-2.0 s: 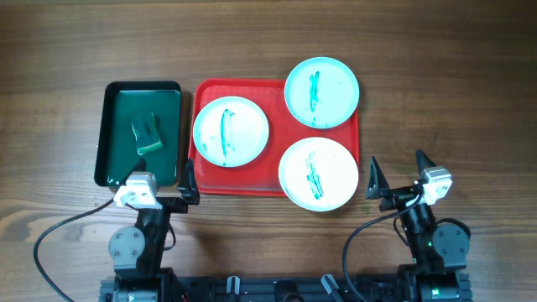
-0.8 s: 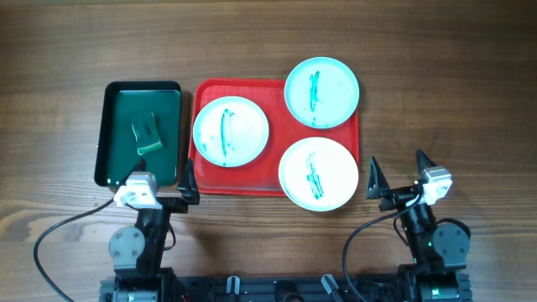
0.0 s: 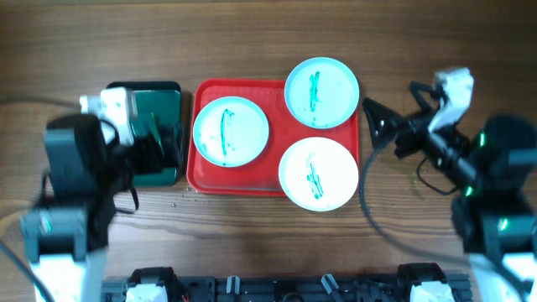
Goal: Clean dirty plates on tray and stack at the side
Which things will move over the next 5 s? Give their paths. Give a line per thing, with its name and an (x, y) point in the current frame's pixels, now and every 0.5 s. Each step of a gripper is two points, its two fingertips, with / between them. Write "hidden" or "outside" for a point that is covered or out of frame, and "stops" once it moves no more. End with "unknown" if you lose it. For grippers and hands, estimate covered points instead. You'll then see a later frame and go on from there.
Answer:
green sponge: (147, 133) (147, 133) (147, 133) (147, 133) (147, 134) (149, 135) (164, 129) (211, 121) (242, 132) (213, 132) (220, 117)
light blue plate: (231, 132) (231, 132) (231, 132) (230, 132) (229, 132) (229, 132) (229, 132) (230, 132) (232, 132) (237, 132) (240, 122)
robot's left gripper: (131, 133)/(179, 129) (146, 101)/(190, 93) (122, 112)/(162, 94) (126, 114)/(163, 100) (137, 121)/(151, 114) (146, 132)/(147, 132) (159, 117)/(159, 117) (212, 117)/(212, 117) (245, 135)/(245, 135) (218, 136)/(218, 136) (237, 111)/(237, 111)
robot's right gripper: (366, 99)/(409, 84) (317, 64)/(347, 66) (269, 116)/(279, 115) (263, 124)/(268, 124) (263, 129)/(264, 129) (263, 129)/(264, 129) (264, 129)/(264, 129) (264, 130)/(265, 130) (267, 128)/(267, 128) (271, 127)/(271, 127) (276, 123)/(277, 123)

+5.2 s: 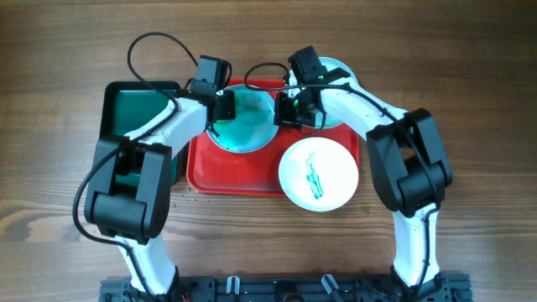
green sponge: (223, 111) (241, 114) (234, 132) (237, 131) (246, 124) (248, 120) (223, 128) (212, 121) (200, 114) (193, 109) (193, 109)
light blue plate: (242, 118) (237, 125) (233, 133) (232, 134) (232, 132) (232, 132) (232, 135) (246, 113) (260, 91) (263, 86) (249, 109)
robot's left gripper: (219, 105)/(219, 105) (252, 123)/(253, 123) (226, 127)/(226, 127) (238, 117)/(238, 117) (226, 151)/(226, 151) (231, 113)/(231, 113) (224, 125)/(224, 125) (192, 99)/(193, 99) stops
robot's right gripper: (276, 123)/(276, 123) (270, 128)/(271, 128) (267, 132)/(267, 132) (267, 129)/(268, 129) (265, 132)/(265, 132) (267, 129)/(267, 129) (266, 134)/(266, 134) (304, 100)/(304, 100) (300, 89)/(300, 89) (292, 91)/(292, 91) (284, 117)/(285, 117)

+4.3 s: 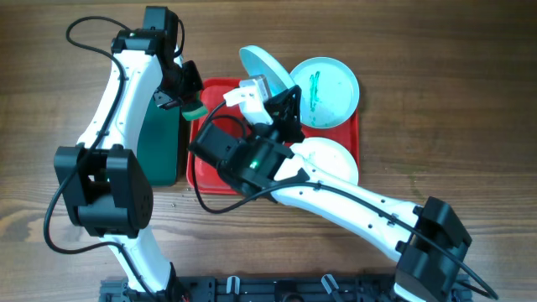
green sponge: (193, 109) (193, 109) (193, 109) (193, 109) (199, 112) (225, 125) (248, 138) (224, 122) (200, 107) (193, 114) (195, 121)
light blue plate: (268, 77) (254, 100) (240, 123) (237, 125) (238, 122) (240, 122) (240, 121) (239, 121) (237, 121) (272, 100) (313, 84)
robot's left gripper: (192, 99)/(193, 99) (192, 99)/(193, 99) (192, 99)/(193, 98) (192, 99)/(193, 98) (195, 99)/(196, 99) (214, 117)/(214, 117) (250, 138)/(250, 138) (210, 111)/(210, 111) (199, 95)/(199, 95) (190, 100)/(190, 100) (191, 110)/(191, 110)
robot's right gripper: (297, 87)/(297, 87) (290, 103)/(290, 103) (266, 133)/(280, 134) (263, 106)/(272, 104) (274, 122)/(274, 122) (276, 126)/(276, 126) (276, 125)/(276, 125) (275, 124)/(275, 124) (272, 126)/(273, 126) (306, 94)/(307, 93) (306, 87)/(306, 87)

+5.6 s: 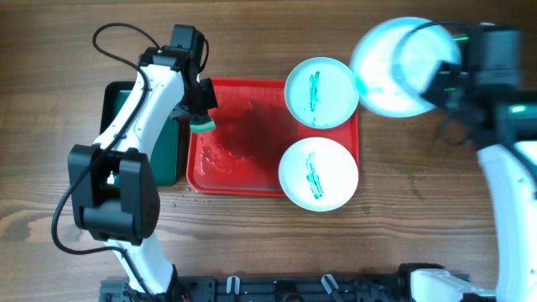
green sponge: (201, 122) (202, 120) (202, 119) (202, 119) (203, 118) (203, 118) (203, 118) (213, 120) (220, 130) (231, 137) (224, 146)
light blue plate: (405, 67) (408, 106) (410, 132) stops
white plate: (318, 174) (318, 174) (318, 174) (319, 174) (321, 174) (290, 165) (257, 139) (255, 138) (247, 138) (244, 138) (232, 141)
robot's left gripper: (201, 112)/(201, 112) (201, 108)/(202, 108) (201, 108)/(202, 108) (202, 108)/(202, 108) (202, 107)/(202, 107) (202, 107)/(202, 107) (202, 107)/(202, 107) (214, 109)/(214, 109) (220, 117)/(220, 117) (231, 127)/(232, 127) (244, 148)/(244, 148)
robot's right gripper: (449, 82)/(449, 82) (447, 149)/(447, 149) (416, 130)/(424, 137) (358, 165)/(369, 168) (356, 172)/(359, 173) (331, 164)/(331, 164) (285, 141)/(295, 144) (293, 137)/(294, 138) (282, 138)/(282, 138) (280, 138)/(280, 138) (275, 140)/(275, 140)

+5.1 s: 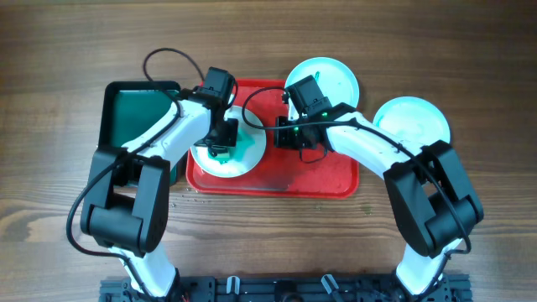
green sponge: (221, 149) (222, 155) (233, 147) (244, 139) (239, 141) (234, 143) (242, 145) (227, 152) (227, 143) (216, 126) (206, 120)
white plate: (228, 142) (241, 147) (241, 143) (242, 140) (240, 142) (238, 144) (237, 144) (237, 147) (237, 146) (248, 142) (270, 128)
robot's left gripper: (221, 142)/(221, 142) (224, 147)/(224, 147) (233, 156)/(233, 156) (245, 128)/(245, 128) (235, 150)/(235, 150) (244, 126)/(244, 126) (250, 143)/(250, 143) (210, 131)/(210, 131) (249, 148)/(249, 148) (204, 117)/(204, 117) (206, 107)/(206, 107)
robot's right gripper: (275, 140)/(276, 140) (272, 138)/(278, 138) (276, 142)/(277, 142) (276, 142)/(276, 142) (275, 143)/(275, 143) (275, 143)/(275, 143) (273, 144)/(273, 144) (271, 143)/(272, 143) (272, 144)/(272, 144) (273, 144)/(274, 144) (319, 117)/(319, 117)

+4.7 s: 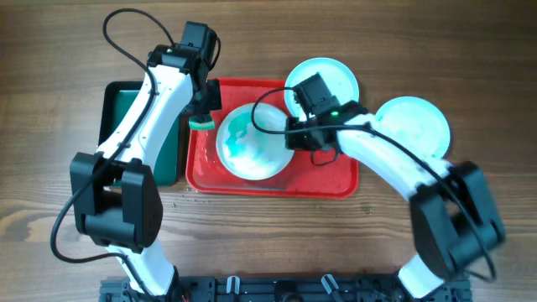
green sponge: (201, 121) (210, 119) (212, 118) (212, 118) (213, 118) (213, 118) (213, 118) (213, 117) (213, 117) (213, 117) (216, 122)
white plate: (255, 142) (280, 118) (286, 107) (284, 128) (317, 133) (360, 132) (402, 131) (410, 131) stops
mint green plate: (321, 92) (321, 92) (321, 92) (321, 92) (321, 93) (321, 93) (321, 93) (311, 107) (297, 125) (284, 143) (263, 133)
robot's right gripper: (291, 140)/(292, 140) (320, 115)/(320, 115) (308, 100)/(309, 100) (306, 130)/(306, 130) (435, 119)/(435, 119) (442, 142)/(451, 150) (350, 105)/(364, 112) (340, 132)/(341, 132) (305, 130)/(328, 127) (320, 148)/(321, 148) (289, 131)/(289, 132)

